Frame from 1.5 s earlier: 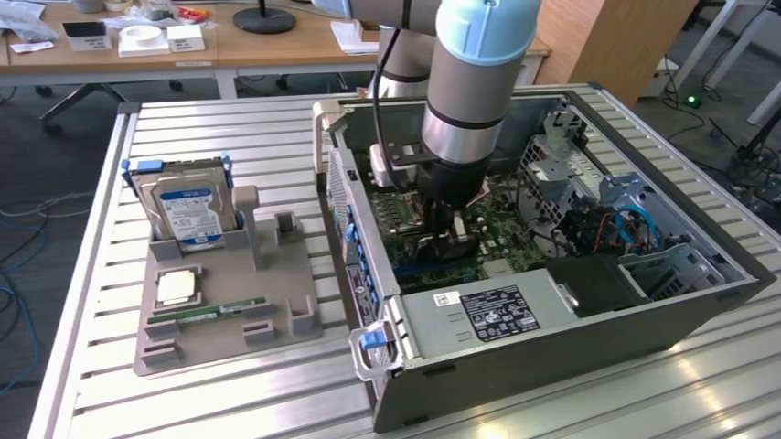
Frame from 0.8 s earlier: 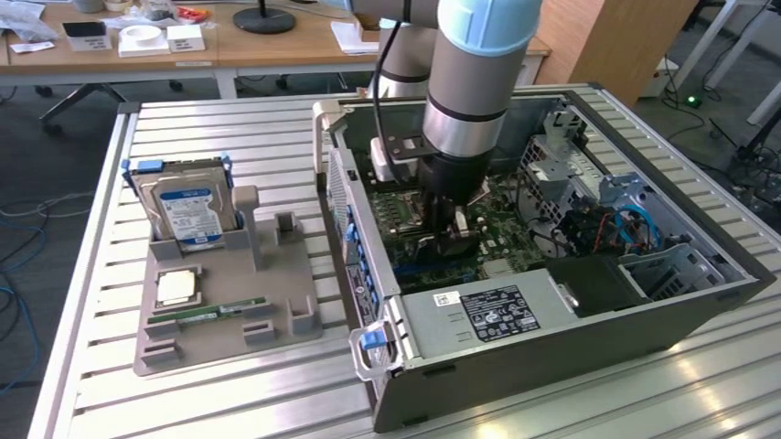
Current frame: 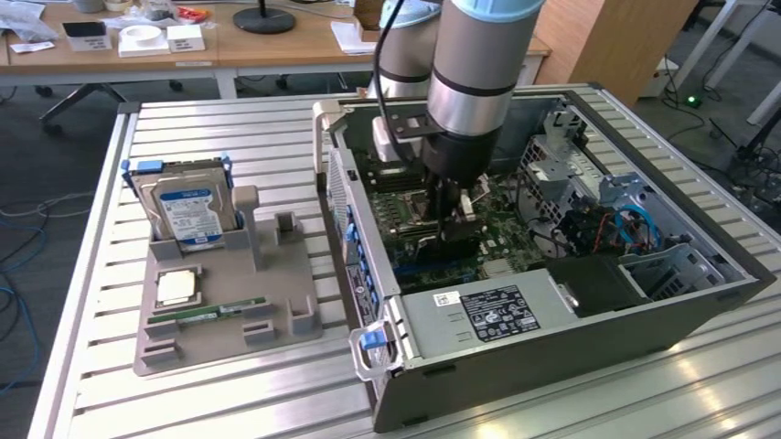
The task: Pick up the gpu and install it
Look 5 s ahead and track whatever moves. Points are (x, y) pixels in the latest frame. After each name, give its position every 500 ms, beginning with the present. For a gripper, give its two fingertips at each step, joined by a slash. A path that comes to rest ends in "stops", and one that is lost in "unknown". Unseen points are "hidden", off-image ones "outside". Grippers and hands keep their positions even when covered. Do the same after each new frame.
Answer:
gripper: (433, 220)/(442, 245) (435, 212)/(445, 237) (438, 203)/(447, 228) (440, 194)/(450, 219) (442, 186)/(452, 211) (444, 178)/(455, 204) (444, 176)/(455, 202) (444, 176)/(455, 202) (444, 176)/(455, 202) (445, 178)/(455, 201) (447, 184)/(452, 196)

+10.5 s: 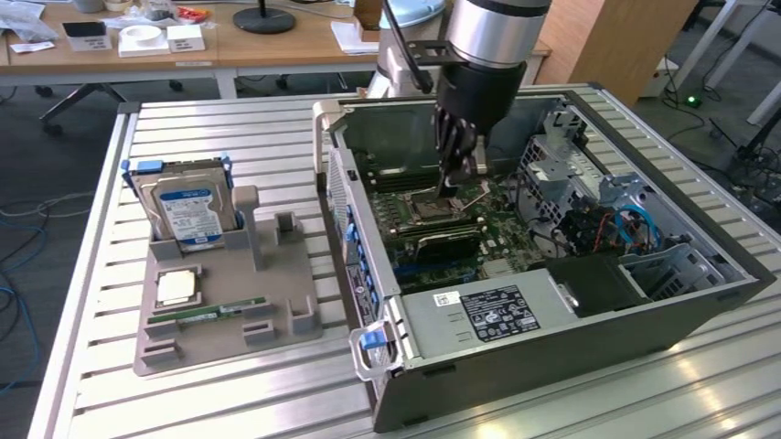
gripper: (444, 196)/(444, 196) (443, 201)/(443, 201) (441, 206)/(441, 206) (440, 211)/(440, 211) (439, 215)/(439, 215) stops

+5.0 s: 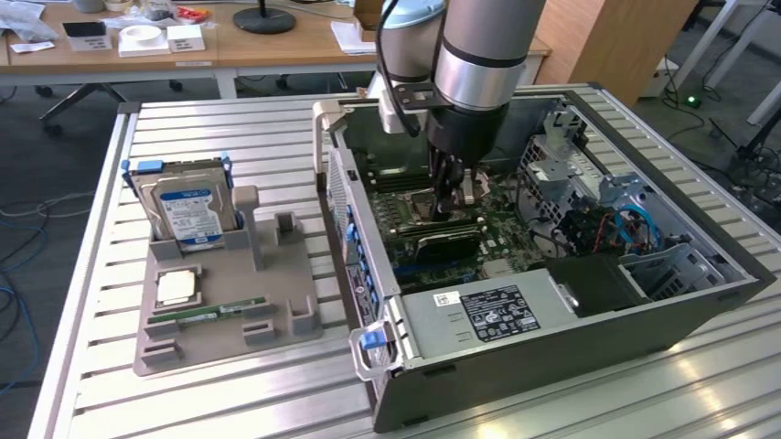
gripper: (438, 219)/(438, 220) (437, 222)/(437, 222) (436, 227)/(436, 227) (435, 229)/(435, 230) stops

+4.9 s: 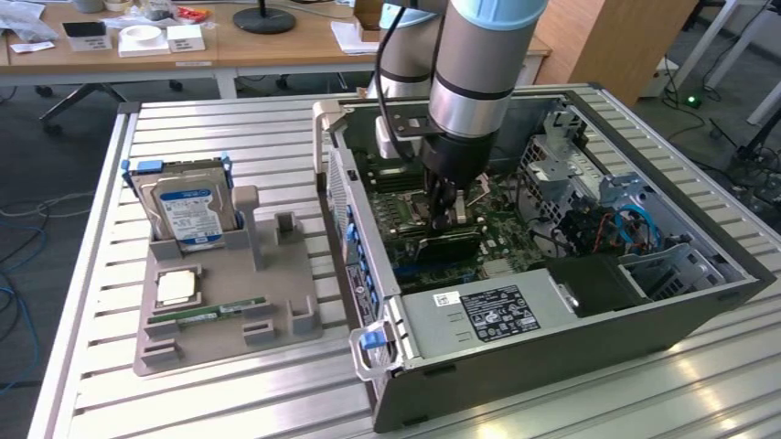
gripper: (433, 234)/(433, 235) (433, 234)/(433, 235) (431, 236)/(431, 236) (431, 236)/(431, 237) (429, 237)/(429, 238) (429, 237)/(429, 238) (430, 233)/(430, 234) (433, 222)/(433, 223) (435, 213)/(436, 213) (438, 202)/(438, 203) (441, 193)/(441, 193)

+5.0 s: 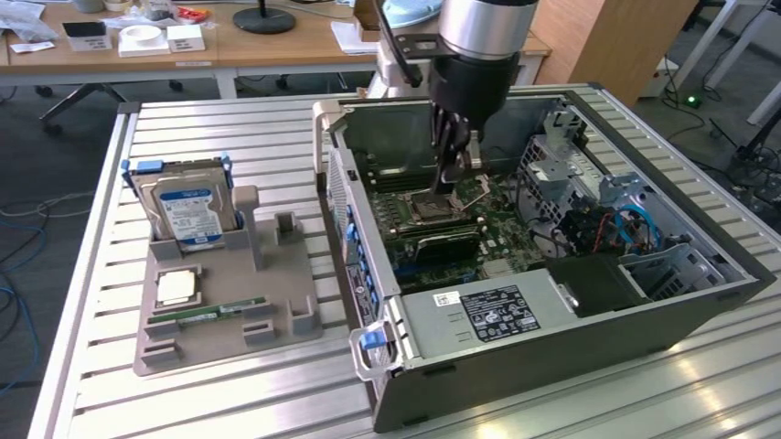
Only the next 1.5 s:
gripper: (441, 193)/(441, 193) (443, 185)/(443, 185) (444, 179)/(444, 179) (446, 174)/(446, 175)

